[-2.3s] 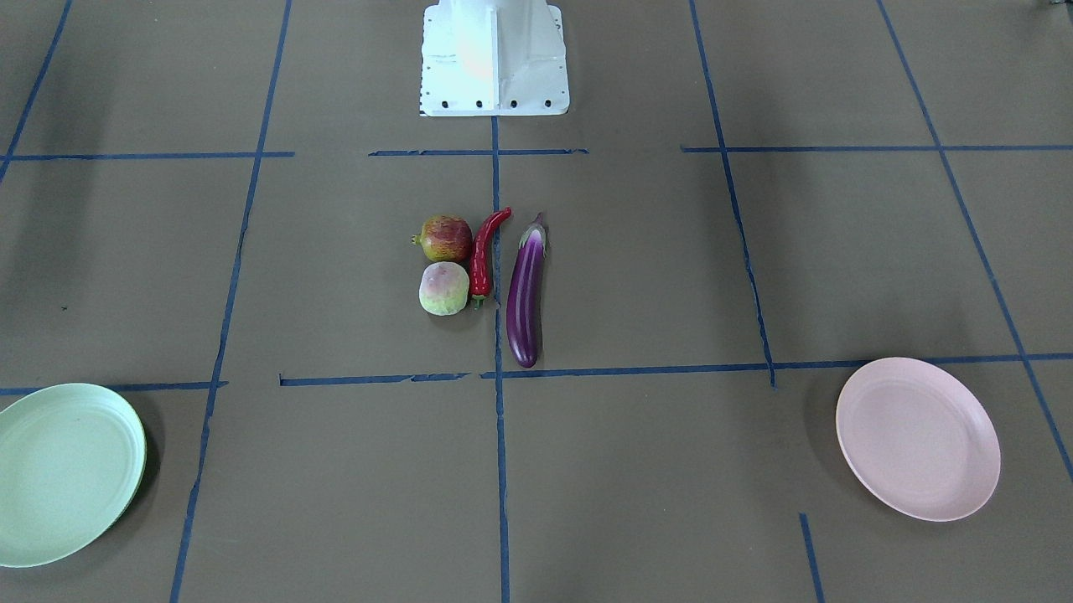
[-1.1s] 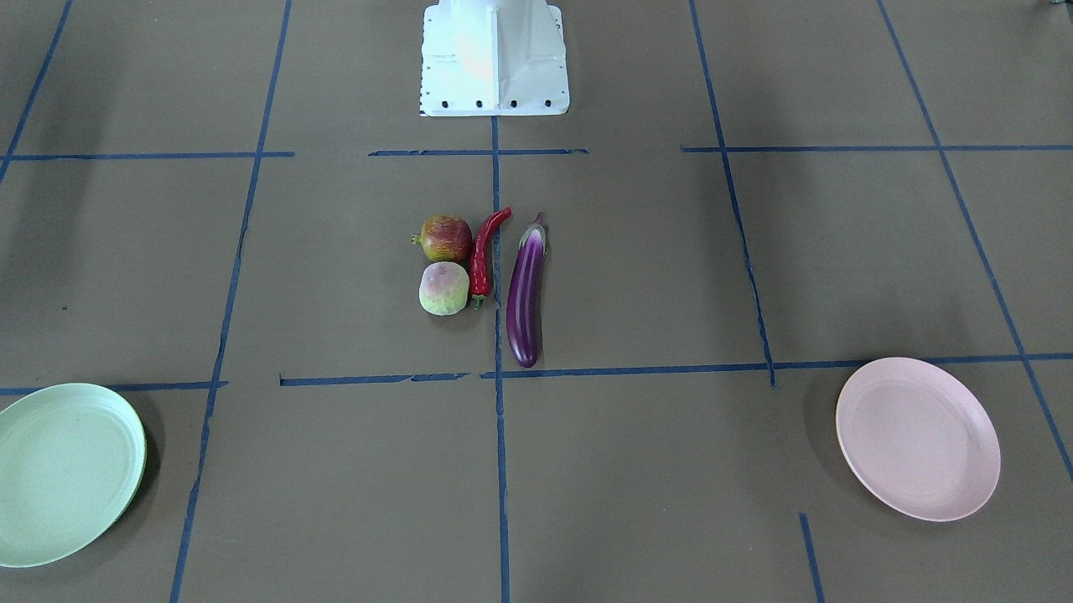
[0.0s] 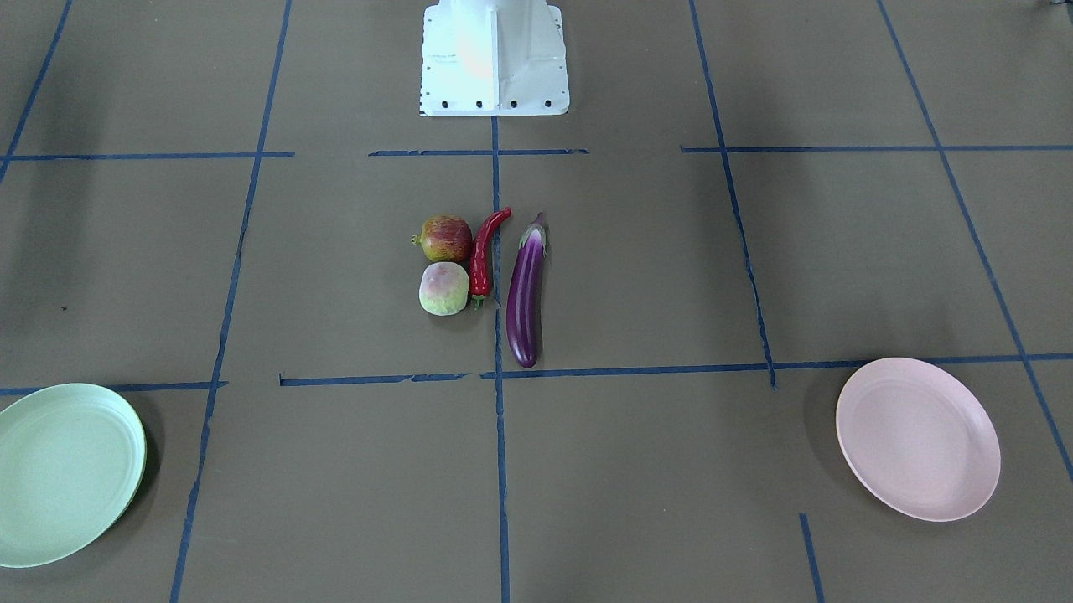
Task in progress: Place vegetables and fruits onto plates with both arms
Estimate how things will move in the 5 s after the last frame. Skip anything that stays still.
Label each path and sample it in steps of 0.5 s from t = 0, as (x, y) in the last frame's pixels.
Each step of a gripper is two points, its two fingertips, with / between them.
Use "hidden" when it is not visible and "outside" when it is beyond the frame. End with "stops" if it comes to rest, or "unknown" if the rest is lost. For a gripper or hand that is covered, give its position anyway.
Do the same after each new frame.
red pomegranate: (444, 238) (444, 238) (444, 238) (444, 238) (444, 238) (444, 238) (434, 230) (403, 208) (365, 195) (251, 275) (137, 356)
robot's left gripper: outside outside outside outside outside outside outside outside/(1063, 163) (984, 225)/(931, 219) (764, 246)/(710, 239) (623, 259)/(568, 251)
robot's right gripper: outside (37, 211)/outside (289, 231)/(232, 233) (449, 205)/(393, 198) (474, 216)/(419, 204) (476, 234)/(421, 222) (475, 243)/(422, 232) (453, 224)/(404, 215) (391, 194)/(337, 186) (247, 264)/(181, 258) (95, 380)/(22, 382)

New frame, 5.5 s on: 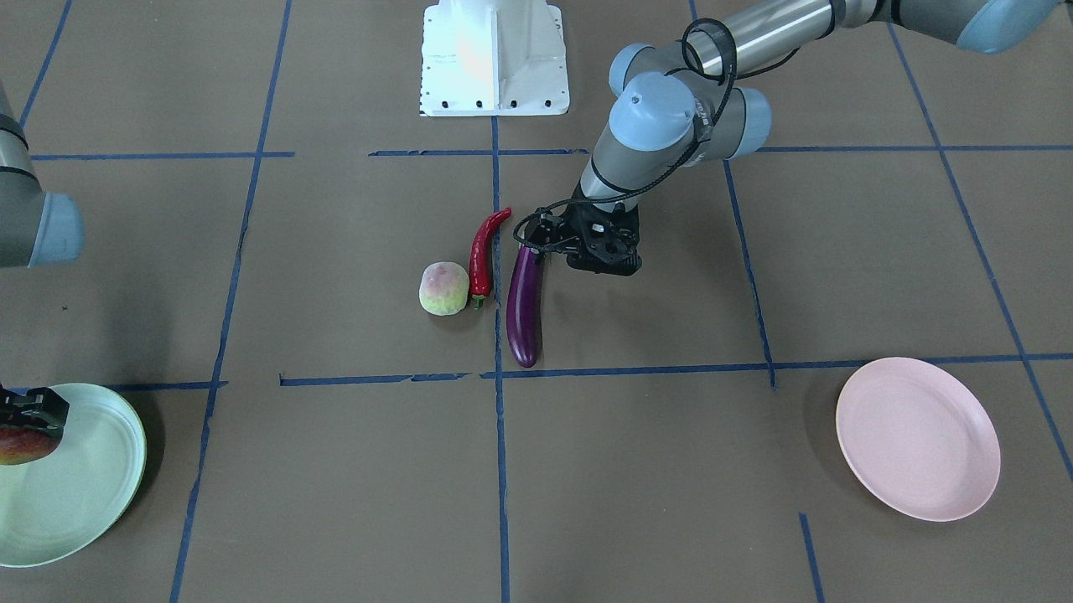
purple eggplant: (525, 291) (525, 294) (526, 296) (526, 298) (698, 365) (891, 440) (961, 468) stops
robot's left gripper: (584, 276)/(528, 269) (554, 289)/(500, 282) (533, 292)/(497, 287) (550, 311)/(530, 310) (719, 382)/(698, 385) (903, 439)/(880, 443) (975, 449)/(946, 453) (993, 447)/(924, 456) (987, 447)/(919, 456) (945, 445)/(879, 457) (813, 409)/(754, 420)
robot's right gripper: (50, 428)/outside (46, 426)/outside (55, 411)/outside (144, 362)/(80, 362) (313, 291)/(254, 287) (414, 261)/(354, 257) (436, 262)/(376, 255) (456, 272)/(396, 265) (479, 281)/(420, 274) (477, 290)/(419, 281) (467, 298)/(419, 290)

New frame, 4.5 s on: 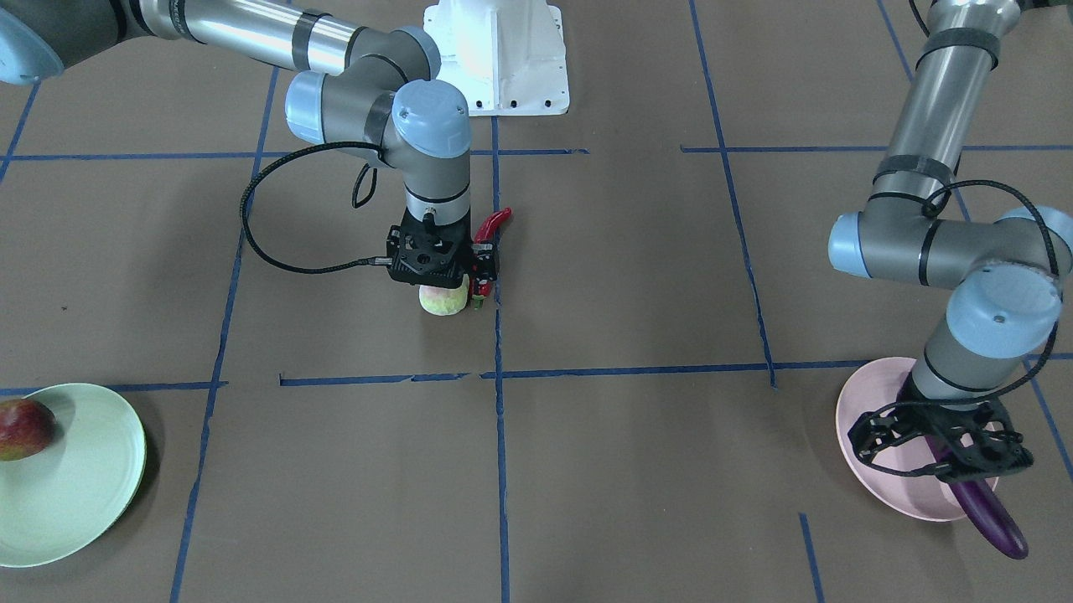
pale green-pink peach: (444, 288) (435, 293) (388, 316) (254, 381) (149, 433) (102, 459) (55, 486) (32, 499) stops
red chili pepper: (483, 255) (478, 252) (474, 250) (473, 253) (473, 255) (473, 255) (473, 256) (473, 256) (520, 288) (570, 323) (638, 355)
robot's left gripper: (940, 444)/(874, 456) (809, 407)/(750, 419) (680, 333)/(627, 344) (575, 264)/(520, 265) (512, 251)/(454, 241) (501, 267)/(445, 247) (497, 276)/(447, 253) (476, 285)/(431, 264) (462, 284)/(441, 274) (526, 334)/(505, 328) (780, 416)/(757, 419)
robot's right gripper: (476, 291)/(418, 282) (466, 298)/(419, 290) (403, 324)/(355, 316) (261, 391)/(206, 384) (123, 459)/(65, 445) (64, 480)/(6, 464) (68, 479)/outside (75, 475)/outside (78, 472)/outside (119, 400)/(39, 389) (200, 283)/(129, 284)

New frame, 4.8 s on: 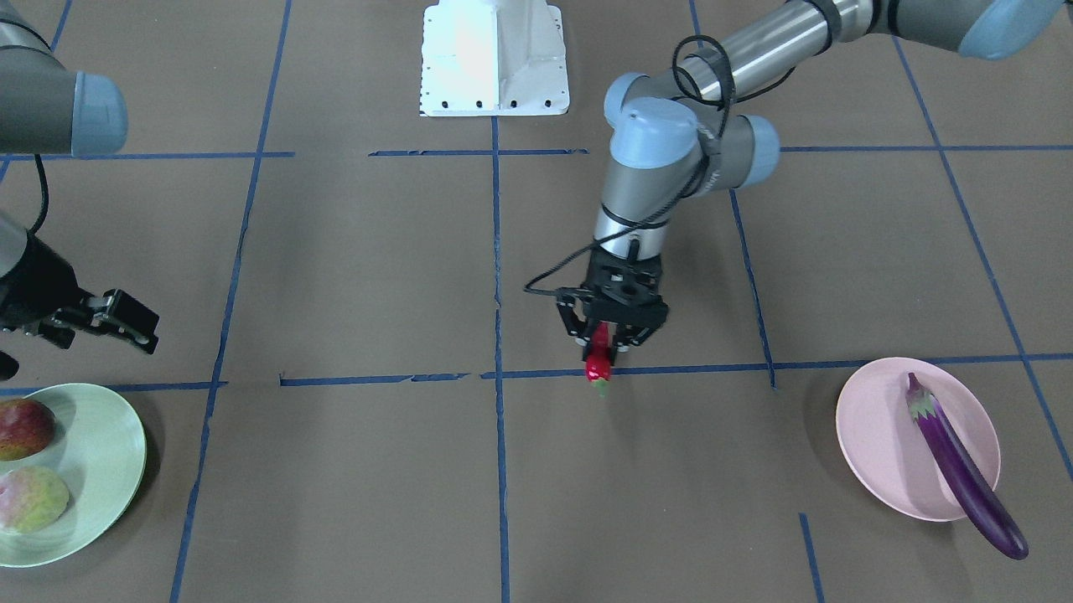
red chili pepper: (600, 343) (694, 373) (787, 403) (880, 432) (892, 435) stops
robot's left gripper: (669, 385)/(646, 384) (898, 440)/(877, 447) (940, 454)/(915, 464) (953, 441)/(894, 461) (994, 349)/(932, 350) outside/(1032, 263) outside outside outside outside outside
robot's right gripper: (169, 316)/(95, 314) (231, 258)/(162, 261) (242, 249)/(173, 253) (222, 236)/(155, 239) (118, 205)/(48, 202) outside outside outside outside stops

